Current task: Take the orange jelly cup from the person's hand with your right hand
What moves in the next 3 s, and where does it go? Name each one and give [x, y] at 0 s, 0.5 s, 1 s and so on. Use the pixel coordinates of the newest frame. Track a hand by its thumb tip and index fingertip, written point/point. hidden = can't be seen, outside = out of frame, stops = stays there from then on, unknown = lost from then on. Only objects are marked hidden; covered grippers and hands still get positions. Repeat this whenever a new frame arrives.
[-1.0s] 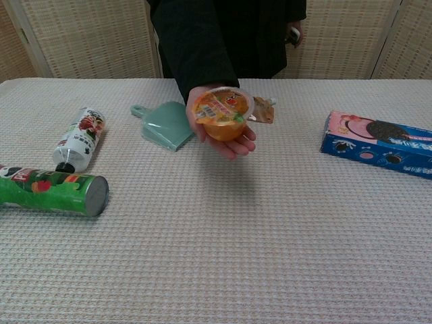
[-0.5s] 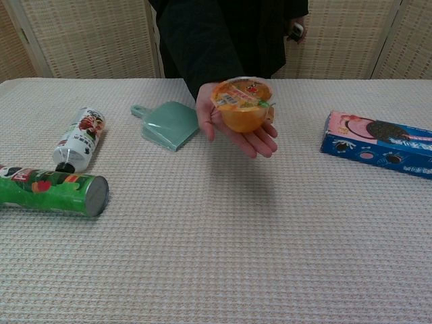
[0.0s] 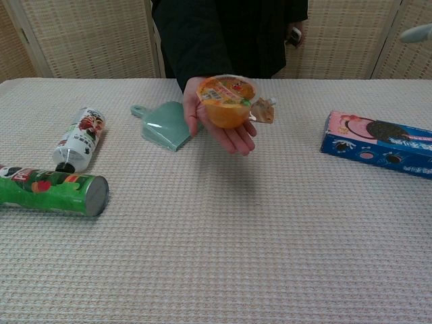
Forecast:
orange jelly cup: [227, 101] [229, 90] [225, 86] [222, 84] [315, 78] [319, 134] [292, 153]
human hand on the left: [194, 135]/[233, 152] [196, 122]/[232, 142] [193, 115]/[226, 138] [189, 116]/[225, 136] [187, 116]/[220, 138] [187, 110]/[220, 131] [184, 109]/[215, 130]
five-fingered robot hand: [431, 125]/[401, 38] [294, 131]/[240, 51] [234, 118]/[188, 53] [217, 99]/[190, 68] [307, 94]/[278, 62] [313, 148]/[288, 123] [306, 142]/[269, 105]

